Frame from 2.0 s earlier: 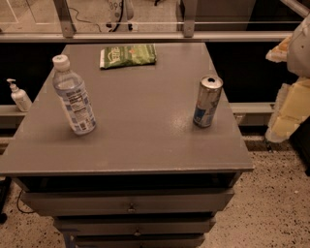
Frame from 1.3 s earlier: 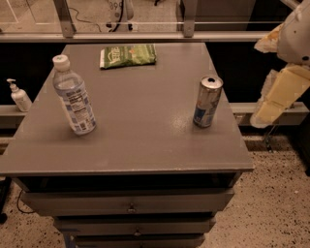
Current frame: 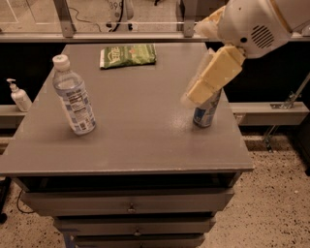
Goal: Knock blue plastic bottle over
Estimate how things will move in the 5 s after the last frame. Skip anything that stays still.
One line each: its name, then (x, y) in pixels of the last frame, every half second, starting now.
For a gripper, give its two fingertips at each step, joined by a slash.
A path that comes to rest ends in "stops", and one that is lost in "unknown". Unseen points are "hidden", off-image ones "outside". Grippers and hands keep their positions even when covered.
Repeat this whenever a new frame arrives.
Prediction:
clear plastic water bottle with blue label: (75, 96) (75, 96) (75, 96) (75, 96) (75, 96) (75, 96) (75, 96) (73, 98) (84, 94) (88, 86) (93, 78)
robot gripper with yellow fingers: (186, 103)/(196, 29) (152, 110)/(169, 44) (121, 112)/(144, 52) (94, 113)/(122, 57) (73, 120)/(103, 64) (60, 121)/(91, 68) (47, 119)/(74, 74) (54, 108)/(65, 87) (66, 103)/(77, 84) (78, 98)/(83, 78) (89, 93)/(88, 72)

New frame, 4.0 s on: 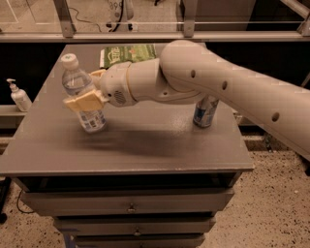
clear plastic water bottle with blue label: (84, 94) (88, 86) (93, 78) (98, 77) (106, 91) (111, 98) (113, 100) (114, 105) (116, 108) stops
robot gripper with yellow fingers: (66, 103)/(77, 84) (78, 98)/(83, 78) (89, 93)/(88, 72) (100, 94)/(93, 72) (109, 108)/(101, 84) (114, 116)/(105, 92) (116, 119)/(106, 95) (123, 129)/(99, 86) (126, 132)/(99, 80) (132, 125)/(113, 72) (150, 108)/(146, 54)

